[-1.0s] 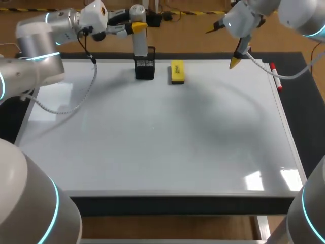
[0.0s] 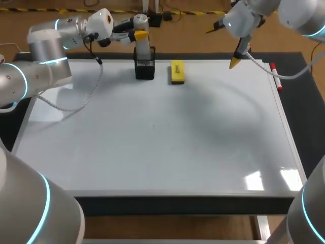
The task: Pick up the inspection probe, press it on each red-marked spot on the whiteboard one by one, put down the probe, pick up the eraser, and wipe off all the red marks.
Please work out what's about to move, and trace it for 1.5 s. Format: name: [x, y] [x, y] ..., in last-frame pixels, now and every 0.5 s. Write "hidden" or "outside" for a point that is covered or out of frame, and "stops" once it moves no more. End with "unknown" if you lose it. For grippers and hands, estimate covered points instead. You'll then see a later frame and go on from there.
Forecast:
gray inspection probe: [142, 41] [144, 47] [145, 51] [145, 52]
robot's left gripper: [146, 25] [148, 33] [148, 36] [149, 38]

